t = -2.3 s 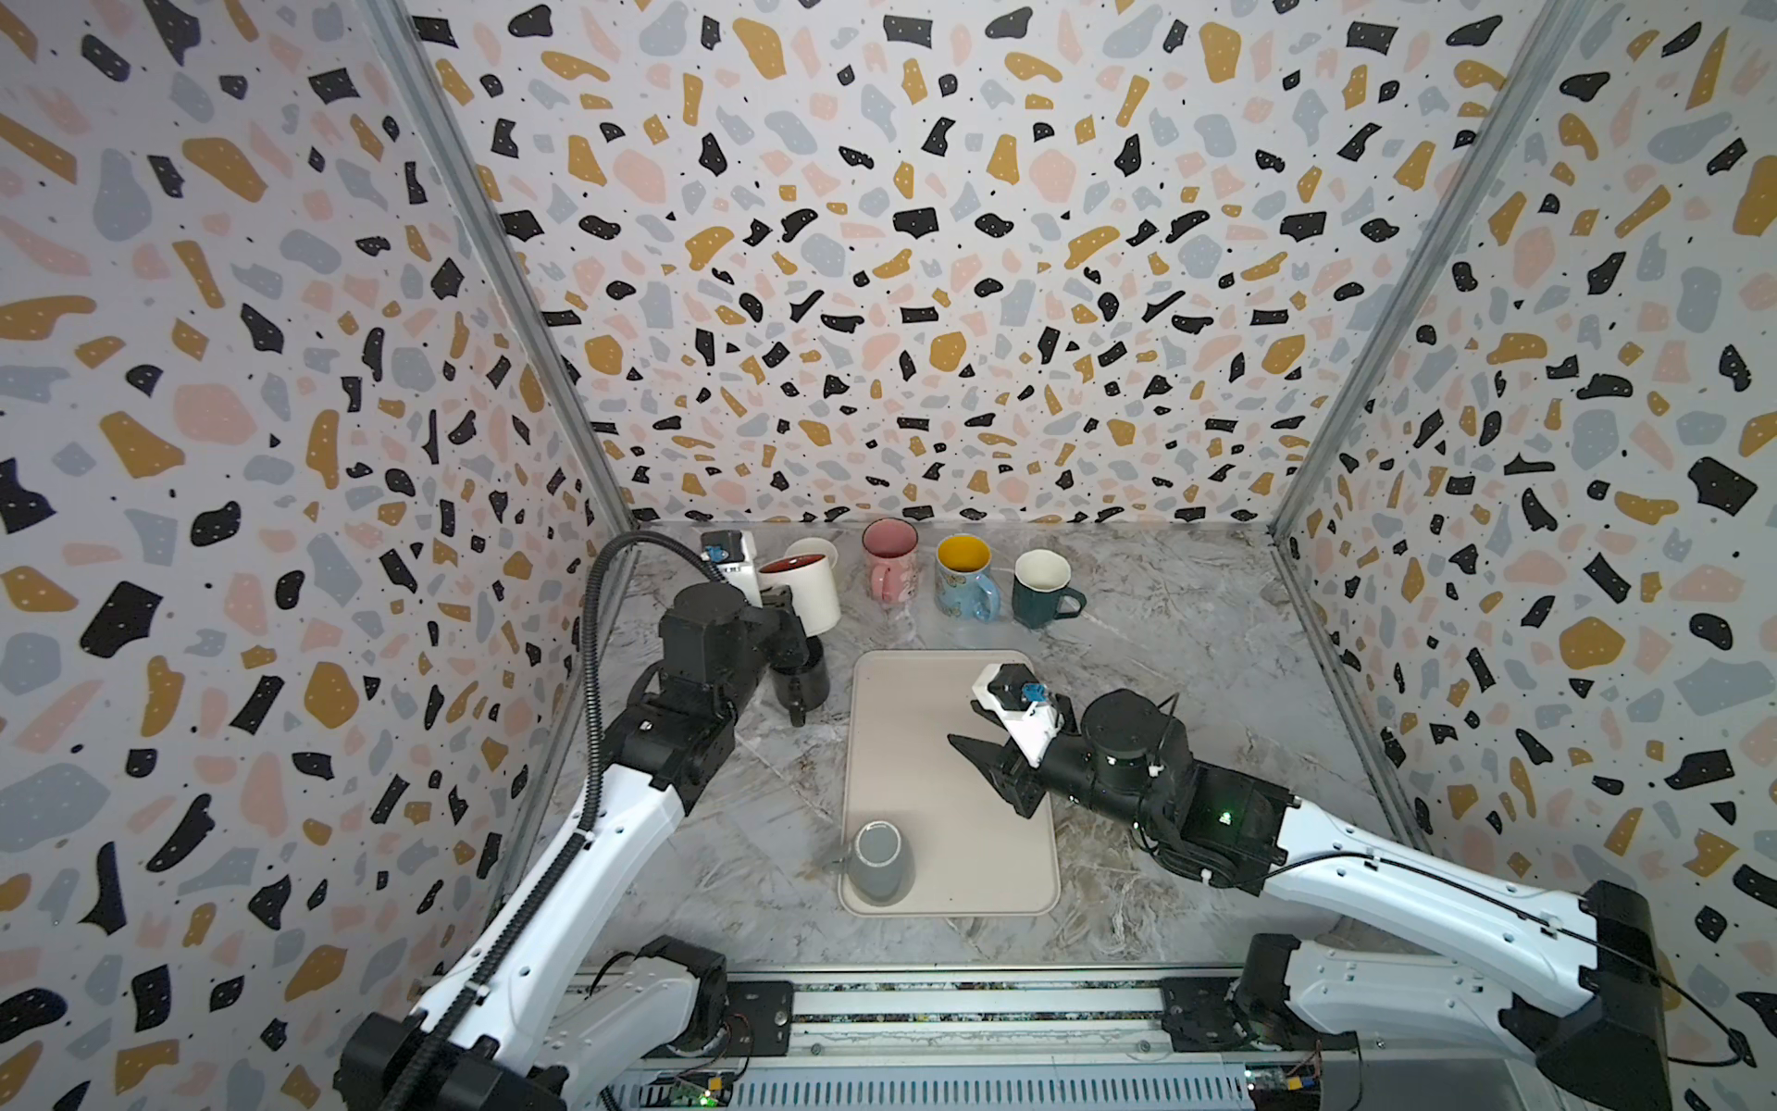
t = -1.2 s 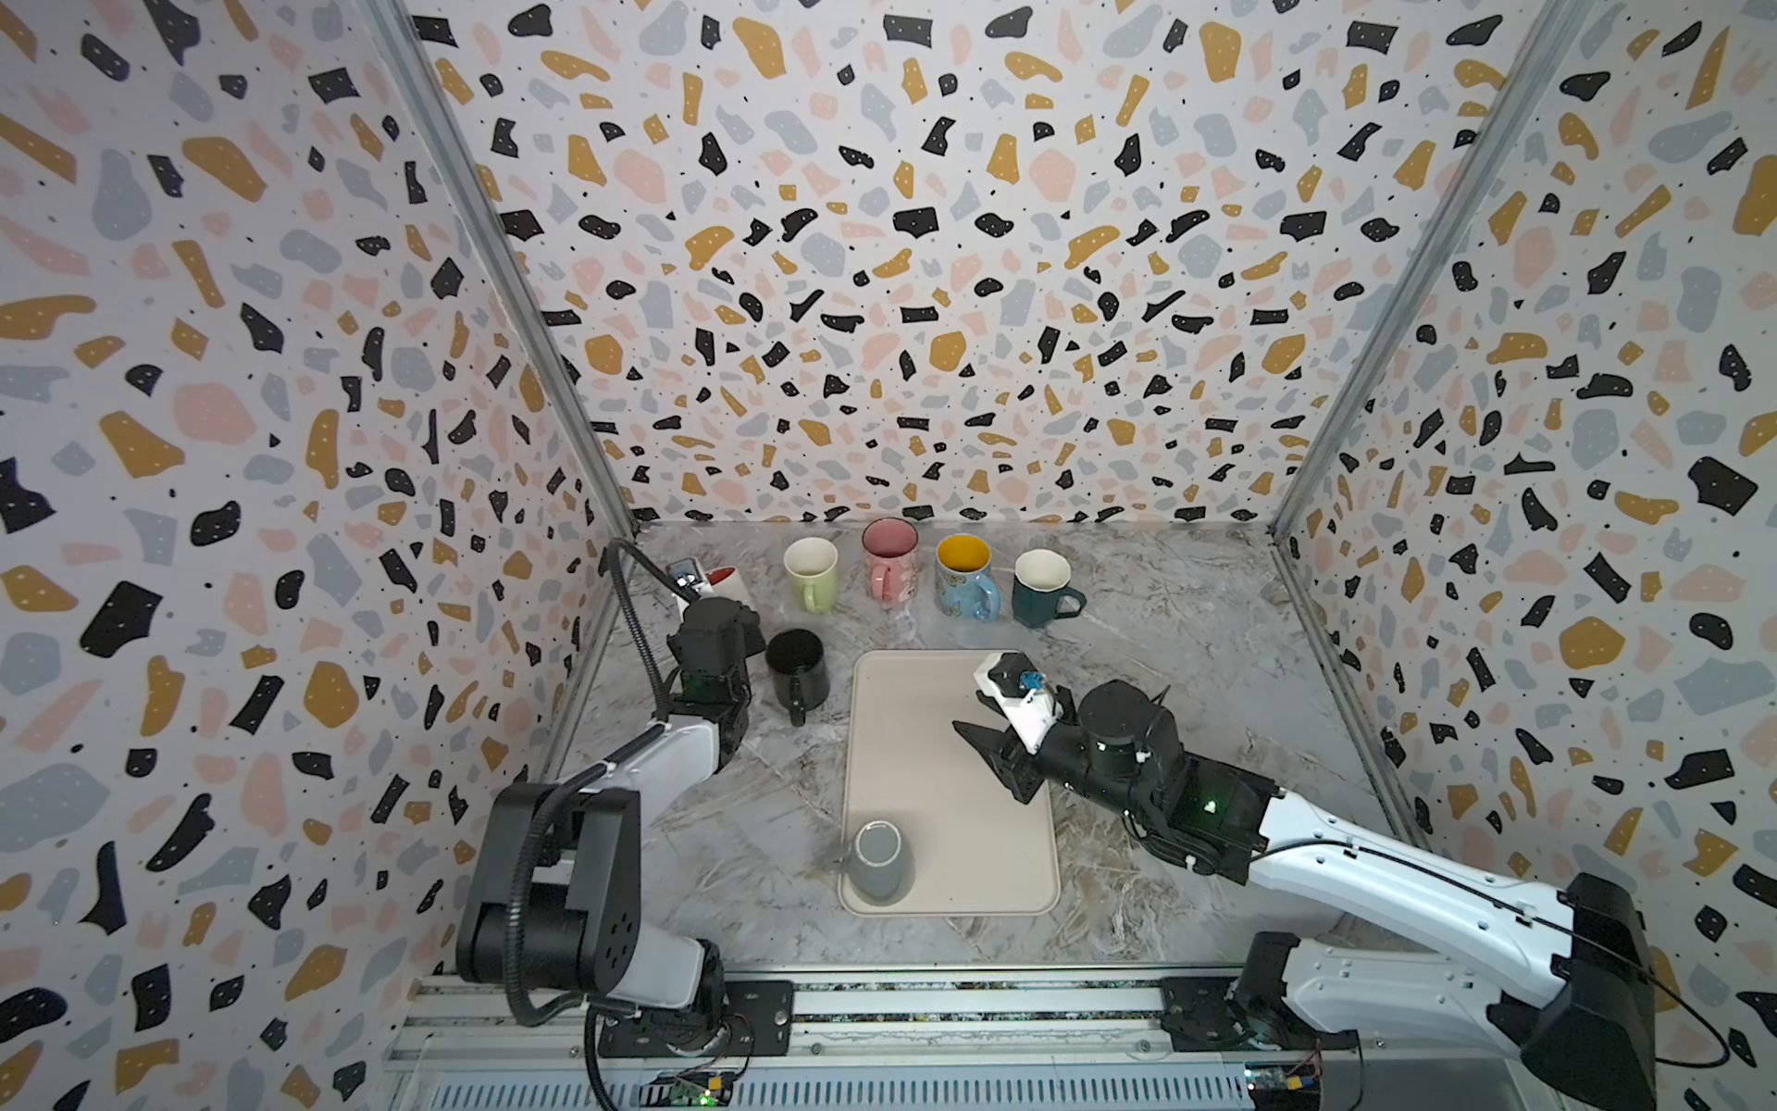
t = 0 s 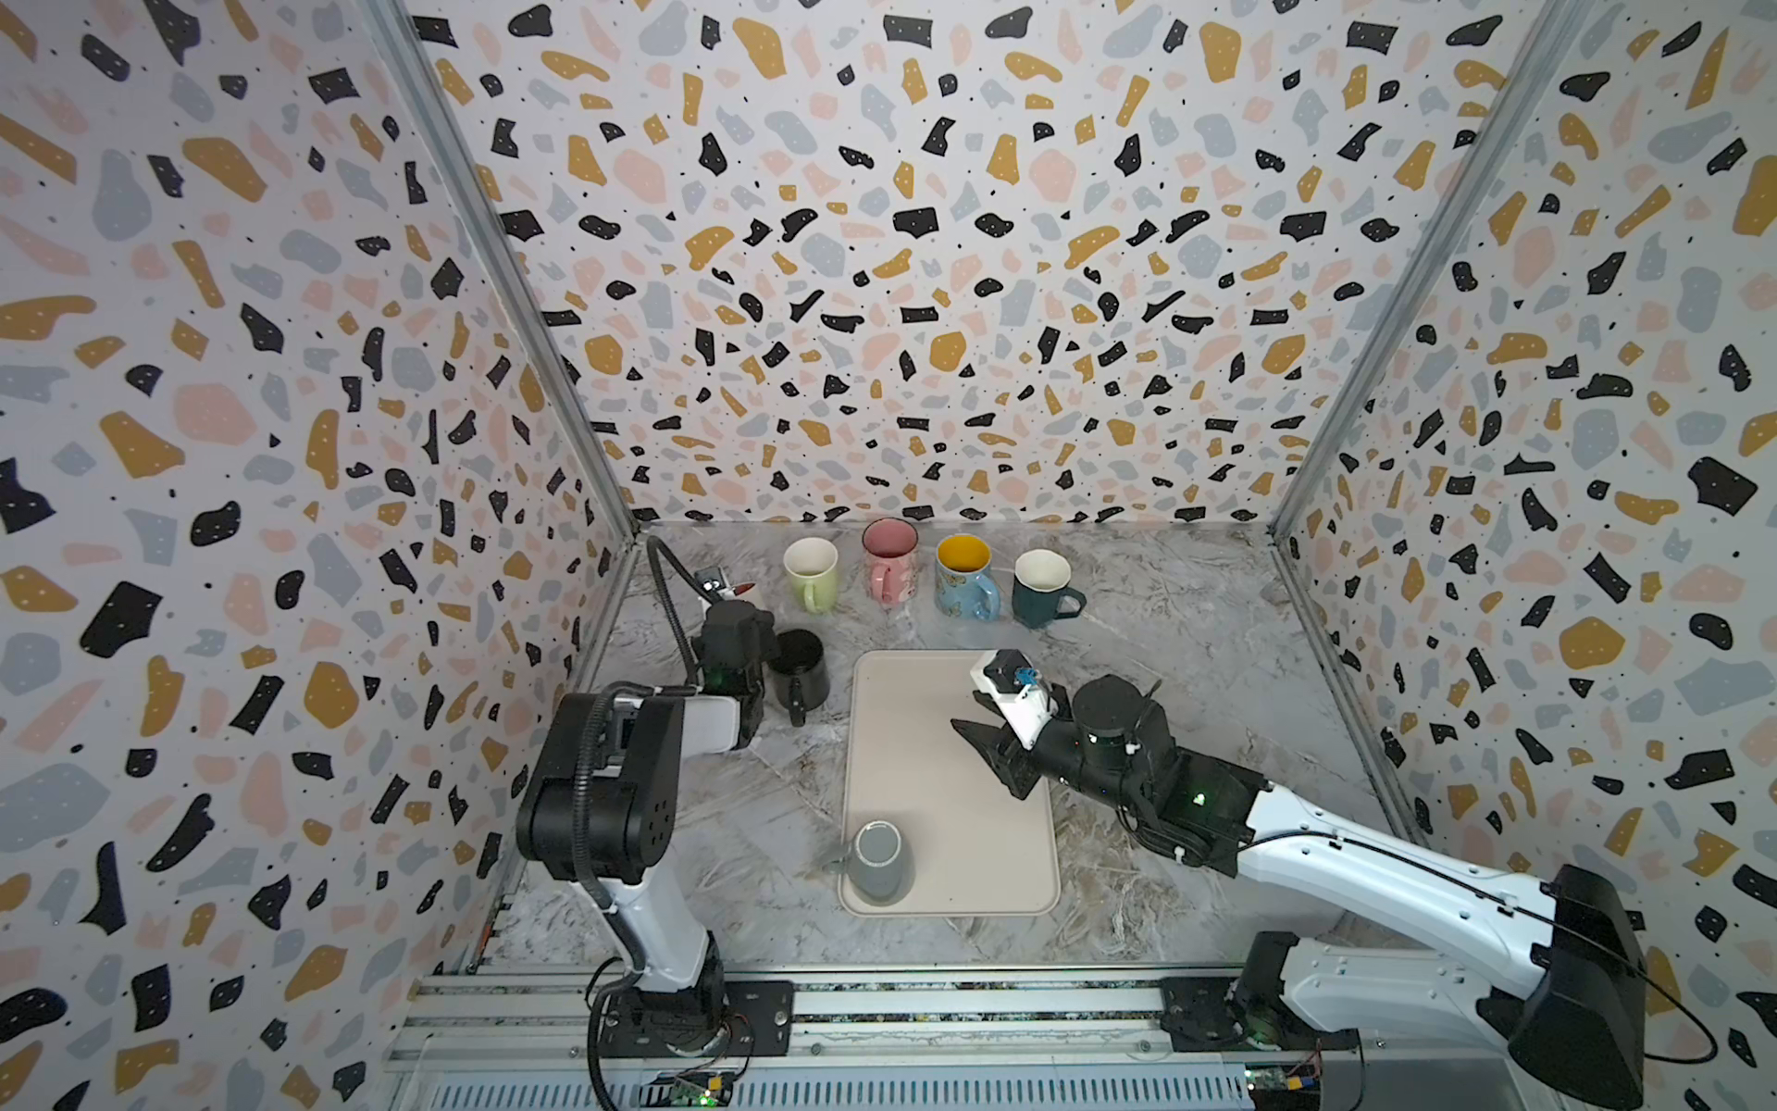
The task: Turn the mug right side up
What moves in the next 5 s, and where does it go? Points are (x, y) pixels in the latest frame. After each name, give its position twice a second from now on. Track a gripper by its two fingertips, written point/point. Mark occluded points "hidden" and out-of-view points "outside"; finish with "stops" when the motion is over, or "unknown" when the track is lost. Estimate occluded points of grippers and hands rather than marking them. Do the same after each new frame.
white mug with red interior: (736, 605) (736, 600) (736, 597) (741, 583) (822, 555) (934, 604) (959, 613) (963, 620) (974, 628) (982, 642) (981, 642)
left gripper: (725, 617)/(741, 614) (728, 611)/(744, 608) (728, 605)/(744, 603) (719, 597)/(735, 595) (787, 566)/(801, 571) (887, 608)/(901, 616) (907, 614)/(918, 625) (910, 620)/(921, 629) (921, 628)/(930, 639) (930, 642)/(938, 653) (930, 642)/(939, 653)
right gripper: (950, 719)/(975, 692) (947, 722)/(972, 694) (950, 719)/(975, 692) (956, 721)/(979, 693) (963, 717)/(985, 686) (987, 711)/(1004, 673) (996, 714)/(1010, 675) (999, 702)/(1005, 679) (999, 694)/(1006, 679) (1011, 691)/(1022, 674) (1014, 689)/(1025, 672)

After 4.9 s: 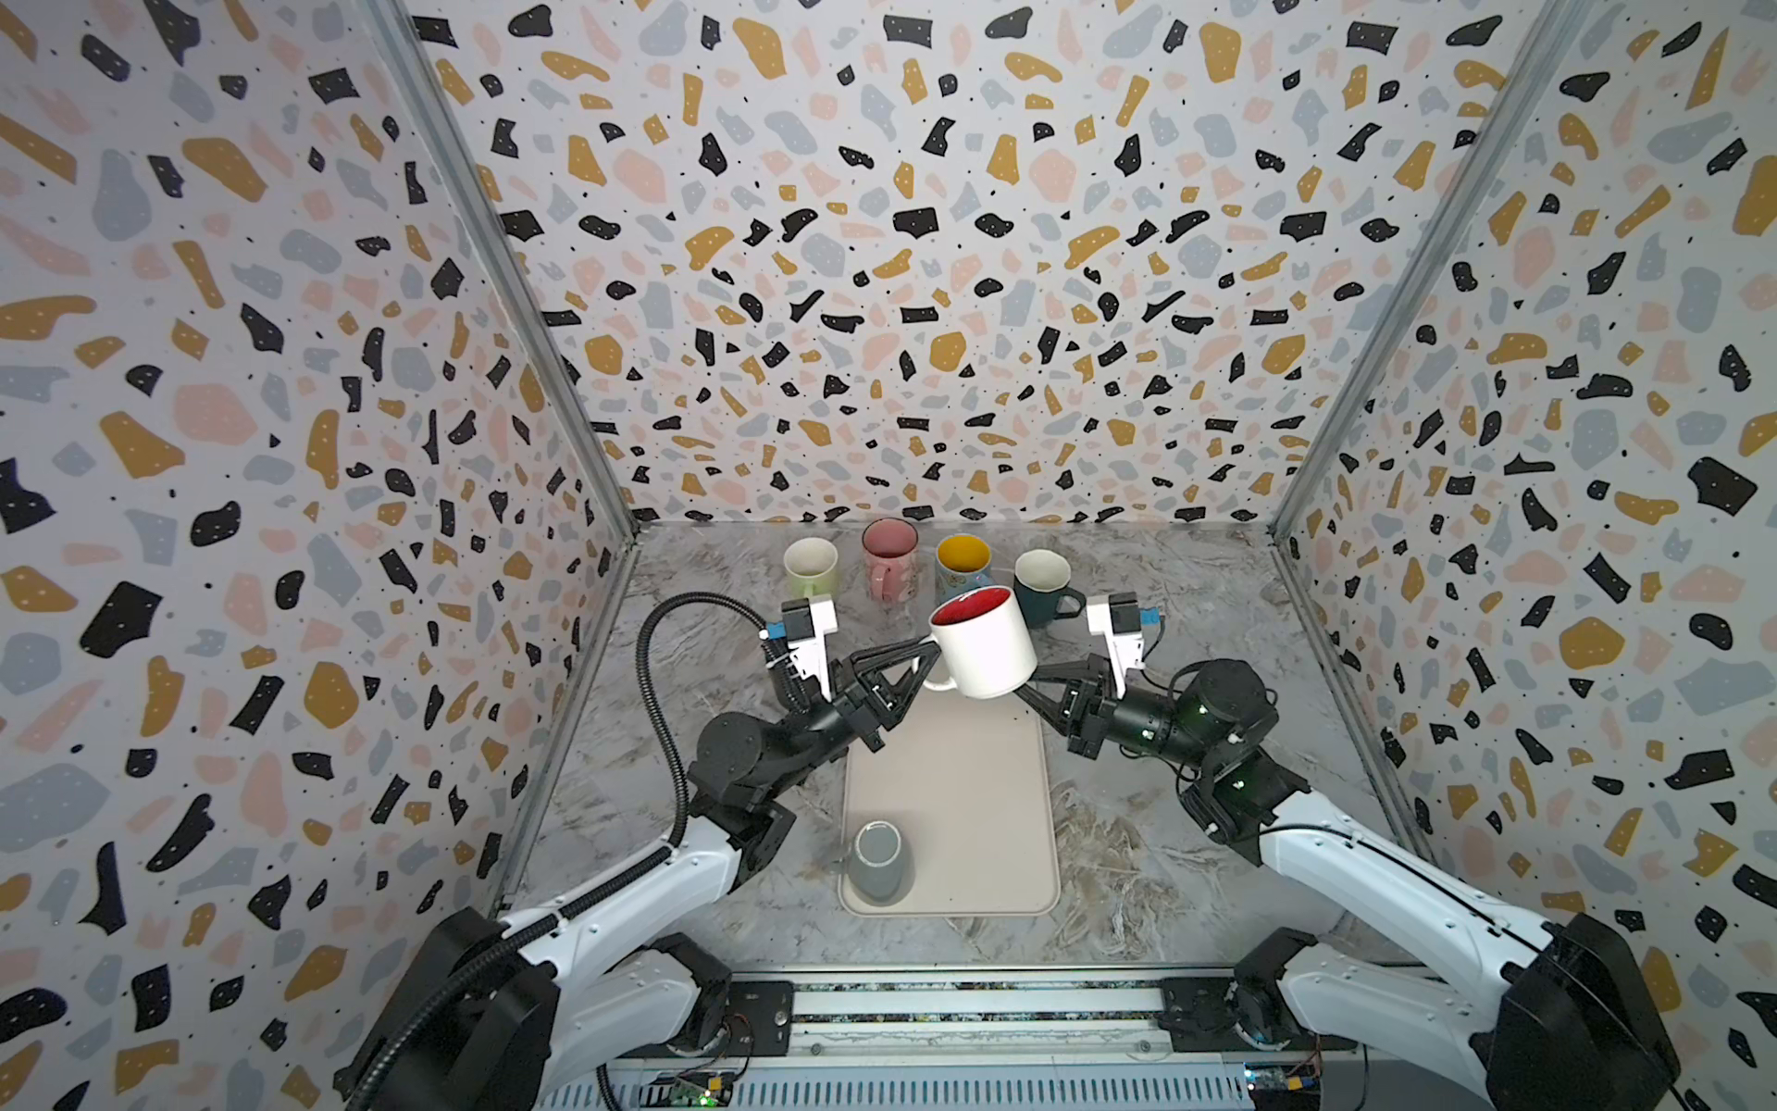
white mug with red interior: (980, 642) (982, 643) (977, 647) (1017, 656) (1040, 654) (1064, 648) (1088, 661) (1088, 670) stops
left gripper: (930, 642)/(938, 653) (930, 643)/(941, 654) (927, 650)/(938, 661) (976, 657)/(987, 666) (1008, 656)/(1021, 662) (1036, 653)/(1050, 657) (1063, 667)/(1077, 669) stops
right gripper: (1013, 689)/(1025, 672) (1016, 689)/(1027, 674) (1016, 692)/(1025, 680) (1056, 694)/(1064, 685) (1083, 697)/(1092, 688) (1097, 697)/(1106, 689) (1113, 697)/(1122, 689) stops

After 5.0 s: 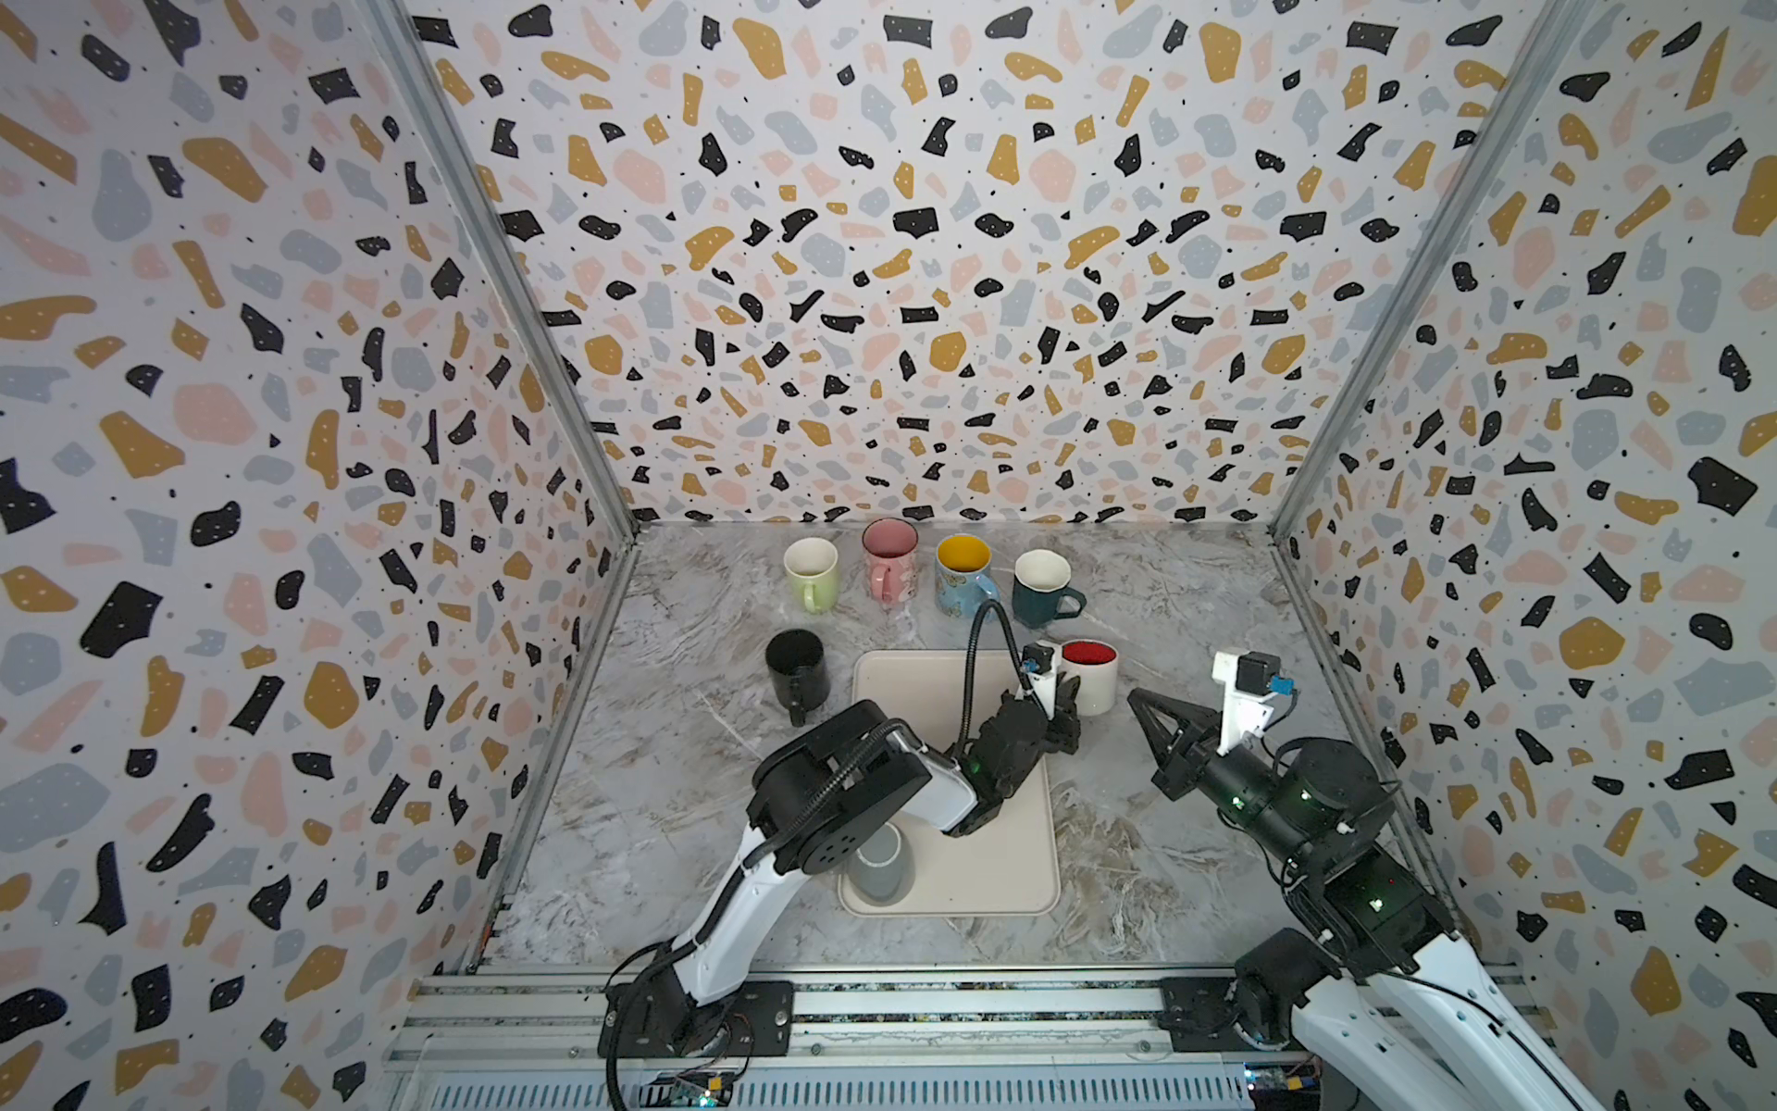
left gripper: (1063, 678)/(1080, 680) (1061, 685)/(1078, 687) (1061, 692)/(1077, 694) (1066, 708)/(1083, 714) (1069, 711)/(1086, 717) (1072, 697)/(1091, 703) (1072, 691)/(1092, 697) (1064, 696)/(1089, 703) (1057, 700)/(1088, 710) (1053, 693)/(1094, 709) (1032, 666)/(1074, 679)

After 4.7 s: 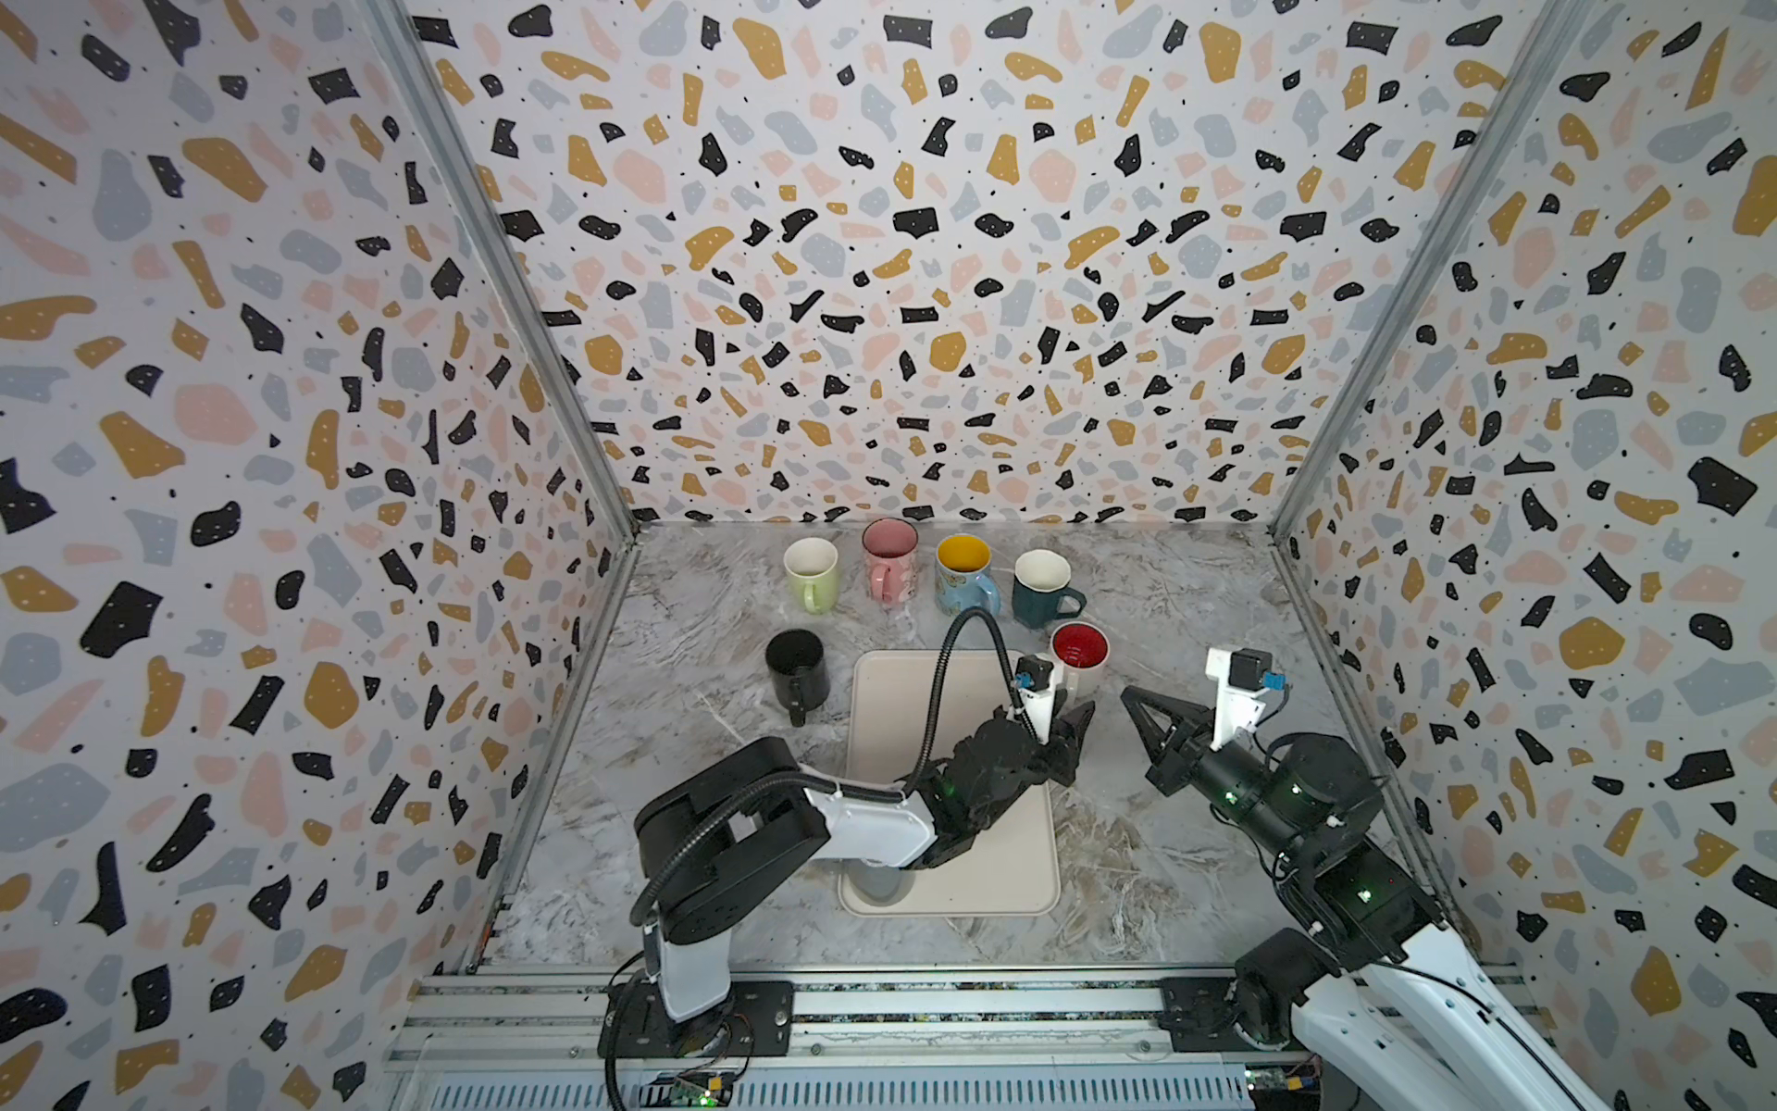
gray mug: (877, 861) (877, 861) (877, 861) (877, 861) (877, 861) (877, 861) (877, 861) (877, 861) (876, 865) (875, 857) (901, 776)
left gripper: (1052, 689)/(1094, 705) (1019, 650)/(1061, 661) (739, 589)/(752, 592) (793, 694)/(821, 707) (816, 764)/(819, 828) (821, 807)/(826, 872) (829, 824)/(834, 877) (838, 823)/(841, 860) (847, 822)/(847, 847) (854, 804)/(852, 825) (888, 714)/(900, 727)
right gripper: (1122, 697)/(1127, 686) (1100, 689)/(1108, 680) (1052, 689)/(1061, 678) (1038, 689)/(1046, 680) stops

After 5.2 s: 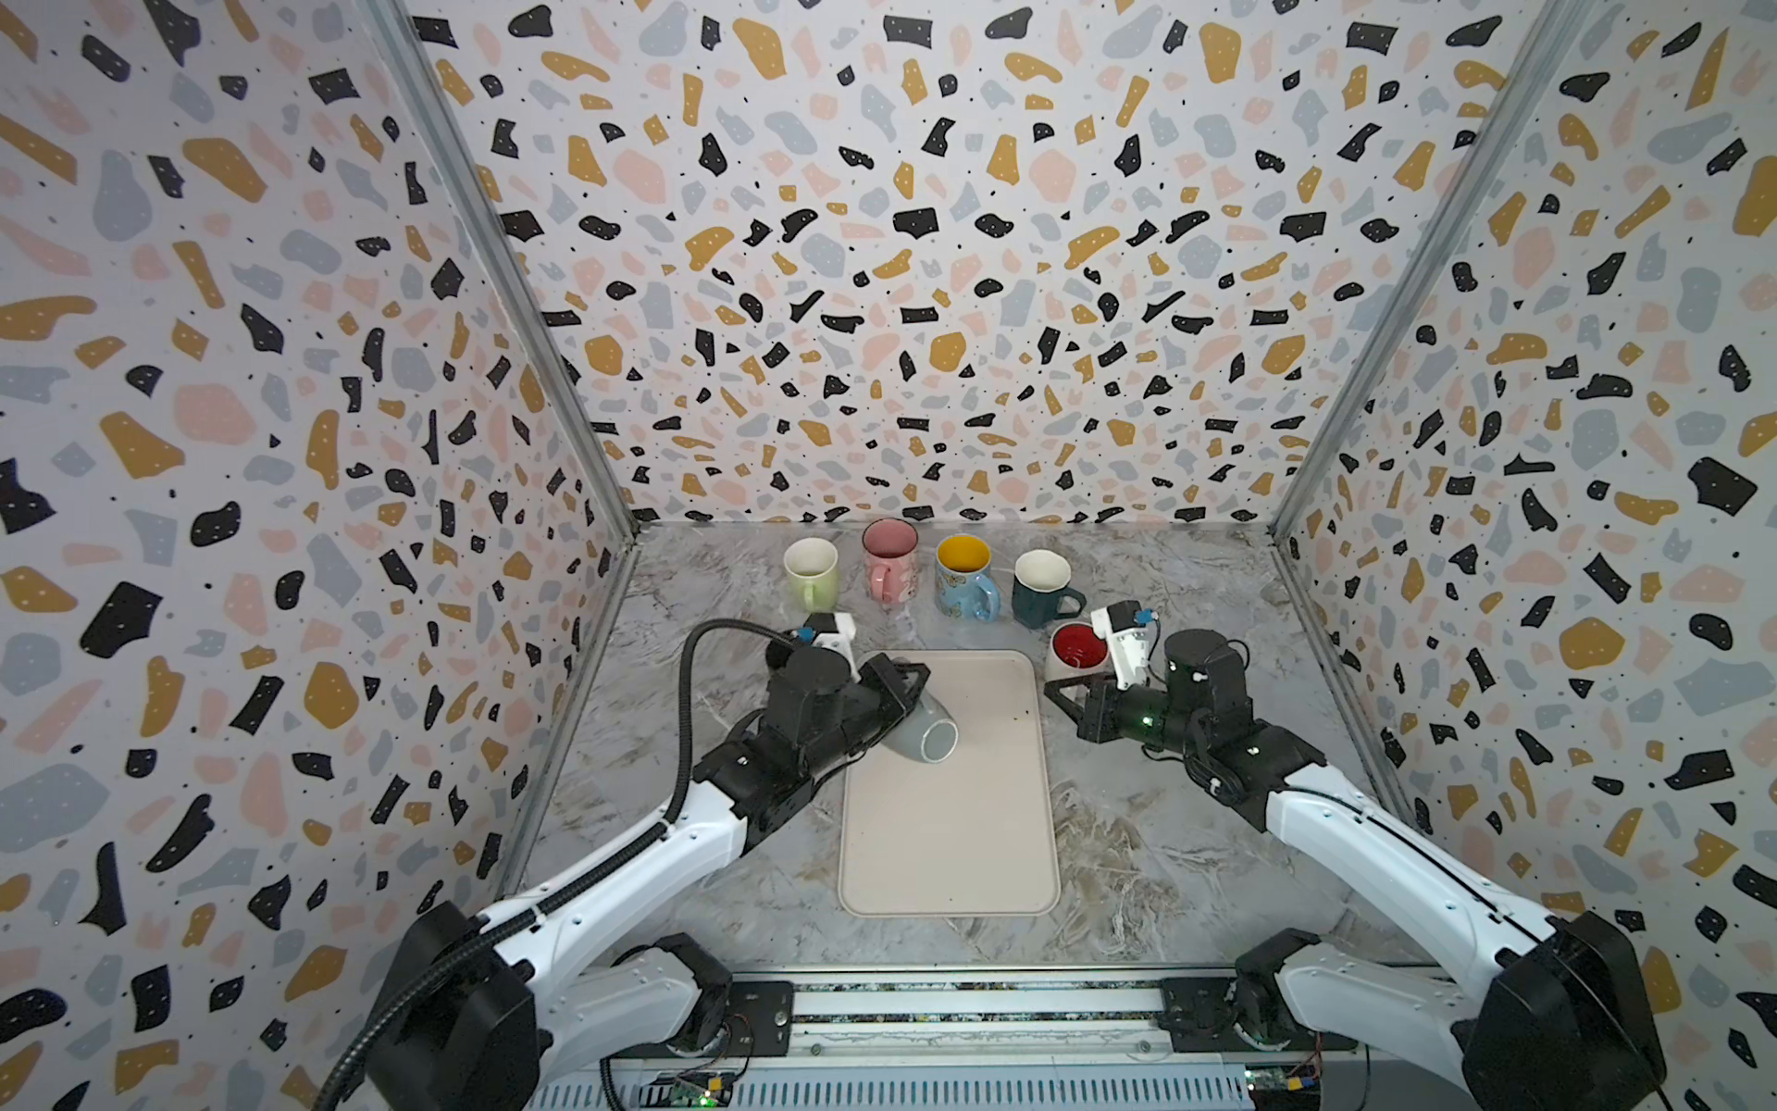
gray mug: (919, 730) (969, 686) (971, 685) (974, 684) (975, 683) (972, 683) (966, 686) (980, 689) (1003, 690) (1063, 683) (1124, 676)
left gripper: (908, 664)/(930, 672) (986, 672)/(1011, 686) (989, 691)/(1011, 706) (993, 709)/(1011, 725) (994, 717)/(1011, 733) (991, 717)/(1008, 733) (986, 717)/(1005, 736) (981, 712)/(1007, 741) (969, 702)/(1000, 735) (927, 668)/(961, 687) (886, 634)/(921, 640)
right gripper: (1041, 689)/(1049, 680) (1047, 650)/(1055, 642) (1028, 673)/(1033, 660) (1010, 696)/(1011, 679) (1000, 705)/(1000, 686) (997, 705)/(997, 686) (991, 703)/(991, 689) (1004, 703)/(1005, 689) (1024, 702)/(1028, 688) (1076, 696)/(1086, 683) (1128, 690)/(1143, 679)

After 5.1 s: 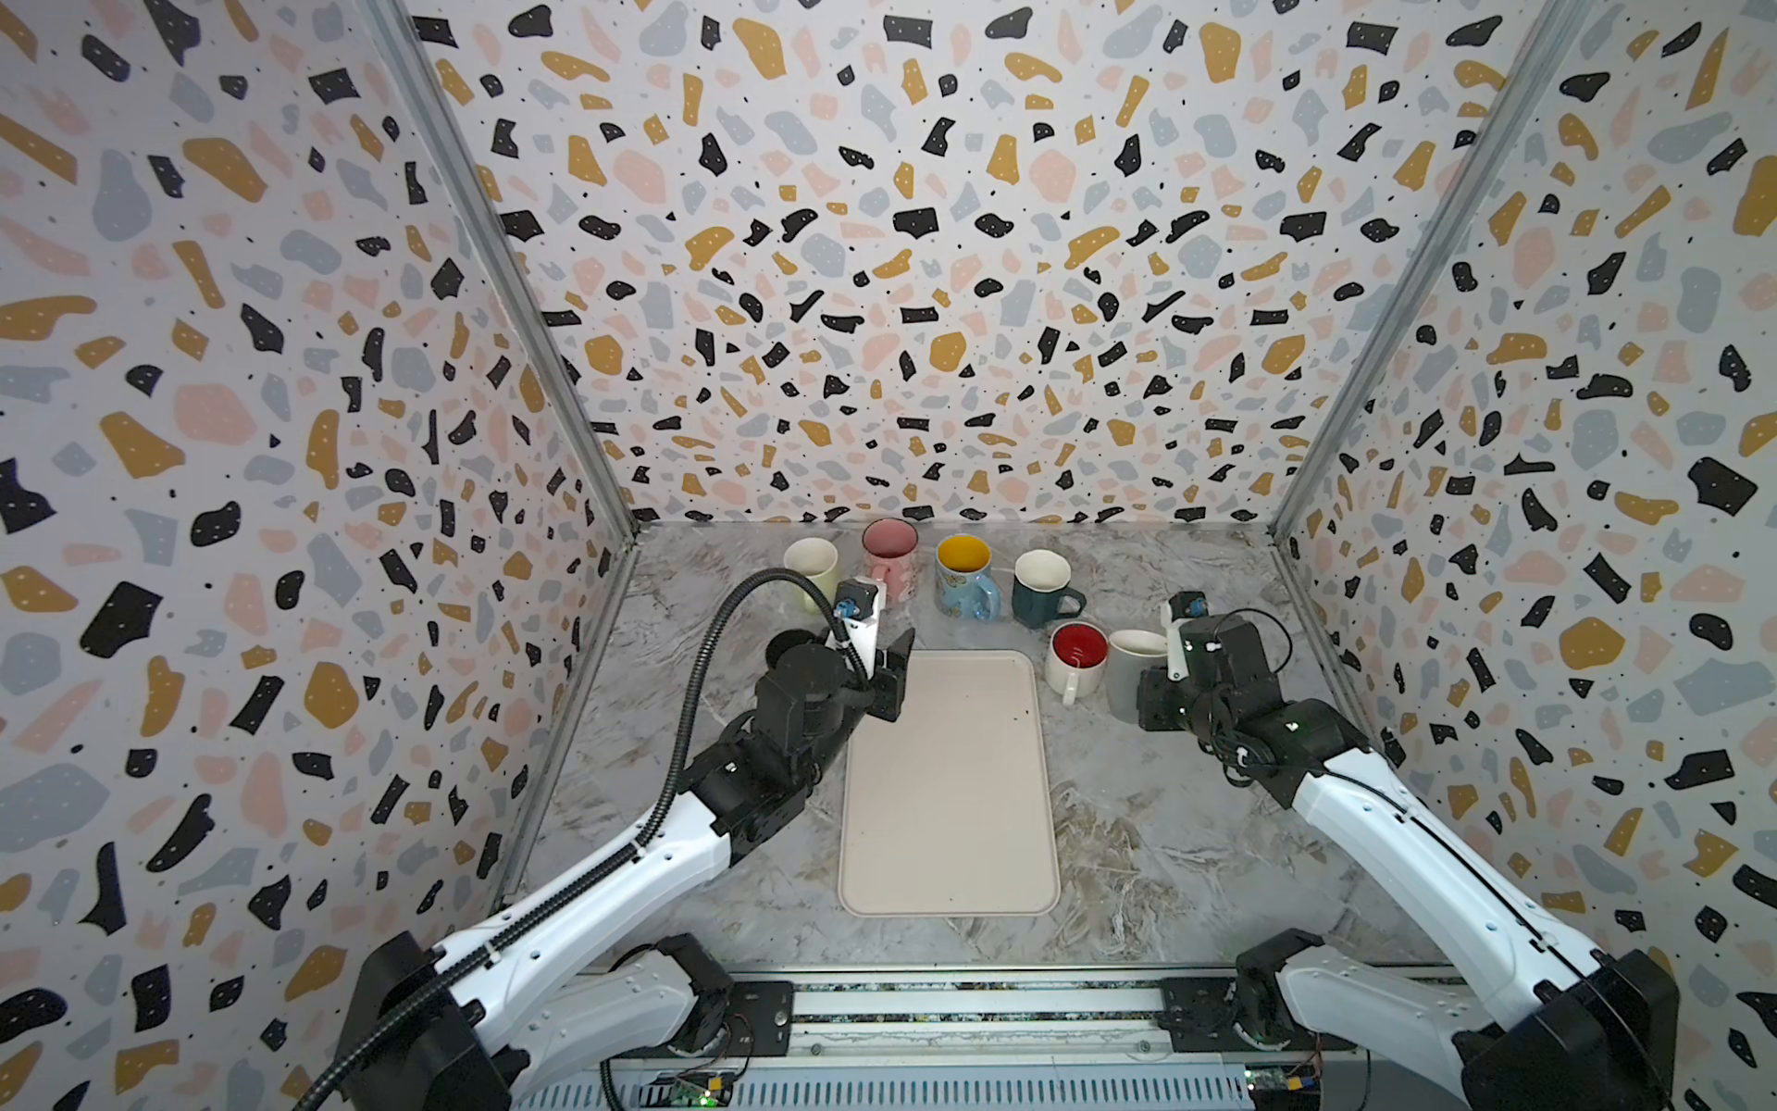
gray mug: (1136, 675) (1163, 663) (1162, 638) (1142, 621) stops
left gripper: (877, 628)/(914, 630) (850, 622)/(884, 621) (835, 616)/(869, 613) (832, 614)/(866, 611) stops
right gripper: (1138, 689)/(1155, 678) (1152, 679)/(1169, 672) (1149, 662)/(1166, 656) (1135, 652)/(1154, 647) stops

